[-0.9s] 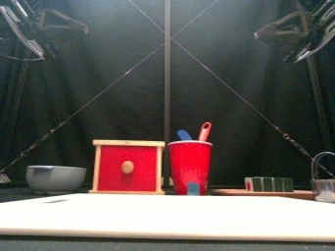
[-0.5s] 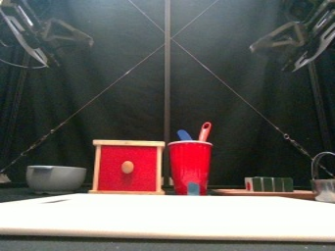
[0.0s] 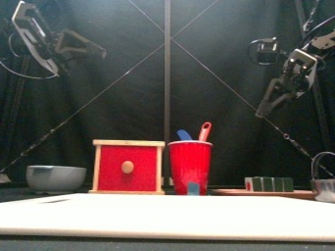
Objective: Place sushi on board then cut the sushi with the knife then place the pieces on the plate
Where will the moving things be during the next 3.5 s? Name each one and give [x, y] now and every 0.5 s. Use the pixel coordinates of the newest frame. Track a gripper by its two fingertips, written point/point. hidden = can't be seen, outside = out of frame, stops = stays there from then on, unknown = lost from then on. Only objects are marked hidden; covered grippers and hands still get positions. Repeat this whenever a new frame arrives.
green toy sushi roll: [269, 184] [269, 184] [269, 184] [269, 184] [269, 184] [271, 180] [265, 156] [261, 143]
left gripper: [105, 56]/[103, 57] [113, 59]/[110, 61] [114, 65]/[112, 67] [115, 69]/[113, 71] [115, 71]/[113, 72] [114, 72]/[112, 73] [112, 75]/[110, 76] [108, 80]/[106, 82]
right gripper: [259, 116]/[257, 115] [266, 139]/[263, 138] [270, 160]/[262, 157] [273, 176]/[261, 172] [276, 188]/[263, 183] [277, 186]/[269, 183] [265, 158]/[263, 158] [258, 144]/[258, 147]

